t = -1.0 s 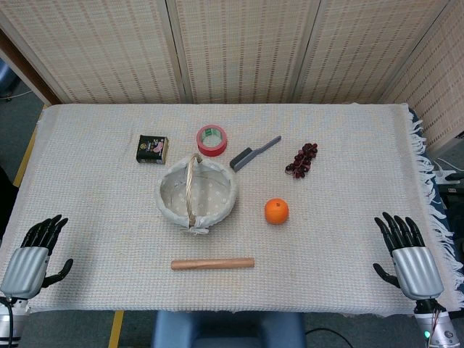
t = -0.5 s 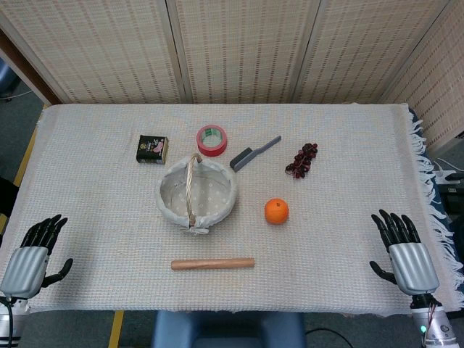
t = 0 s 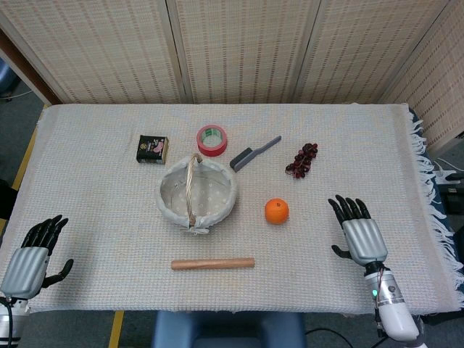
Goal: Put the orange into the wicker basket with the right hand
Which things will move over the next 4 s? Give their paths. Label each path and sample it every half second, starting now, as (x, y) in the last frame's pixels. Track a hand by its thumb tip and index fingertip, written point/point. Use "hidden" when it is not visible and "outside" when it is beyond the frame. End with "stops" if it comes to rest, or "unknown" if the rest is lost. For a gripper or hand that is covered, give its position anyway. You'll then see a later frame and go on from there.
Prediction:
orange: (276, 211) (276, 211) (276, 211) (272, 215) (257, 198) (235, 189) (214, 192) (212, 190) (210, 187)
right hand: (333, 246)/(329, 199) (284, 238)/(280, 194) (269, 230)/(266, 189) (264, 227)/(264, 191) (246, 210)/(246, 175) (225, 201)/(225, 171) (204, 204)/(204, 178) (202, 202)/(201, 159) (236, 211)/(234, 163)

